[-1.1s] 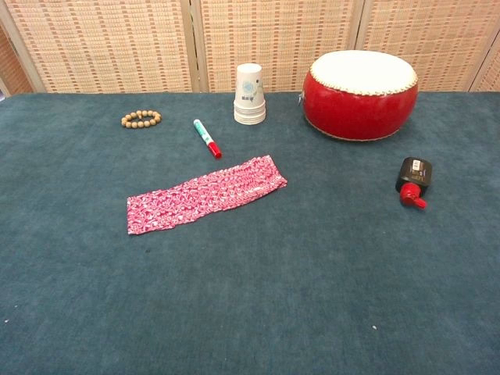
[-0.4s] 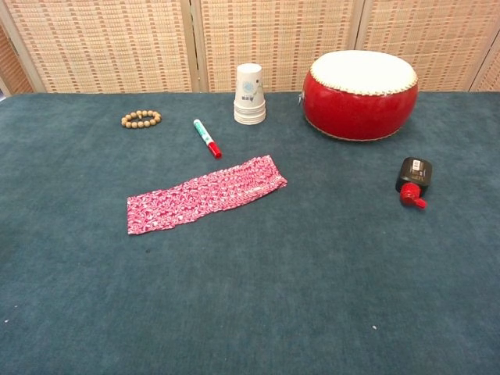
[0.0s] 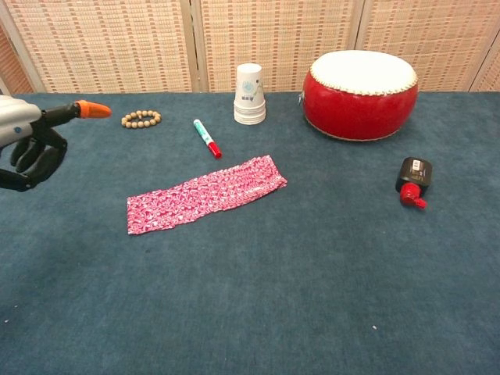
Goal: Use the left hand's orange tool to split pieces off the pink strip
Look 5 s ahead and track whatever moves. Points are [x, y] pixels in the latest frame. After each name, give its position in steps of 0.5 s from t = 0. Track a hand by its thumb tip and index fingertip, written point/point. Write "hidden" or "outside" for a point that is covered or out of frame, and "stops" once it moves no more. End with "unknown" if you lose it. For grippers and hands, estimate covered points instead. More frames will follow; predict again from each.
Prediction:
pink patterned card: [145, 213] [145, 213] [145, 213] [145, 213] [142, 213] [128, 214] [77, 220] [34, 231] stops
left robot hand: [64, 143]/[111, 112] [126, 181]/[175, 160] [136, 202]/[179, 192] [122, 204]/[154, 207] [114, 203]/[142, 212] [97, 206]/[125, 218] [42, 212]/[73, 221] [20, 197]/[49, 208] [109, 181]/[150, 173] [120, 205]/[144, 215] [128, 204]/[152, 215]

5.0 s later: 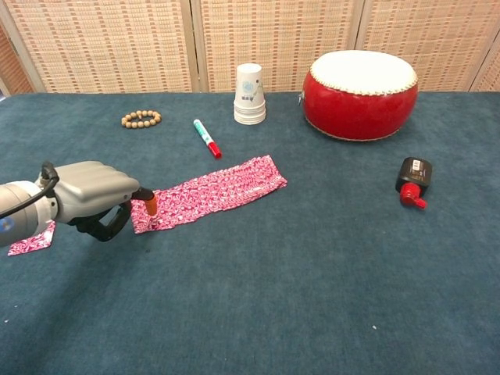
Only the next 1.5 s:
pink patterned card: [149, 213] [143, 208] [102, 199] [85, 193]
left robot hand: [128, 204]/[152, 215] [123, 206]/[149, 216] [82, 198]/[108, 207] [68, 192]/[92, 203]

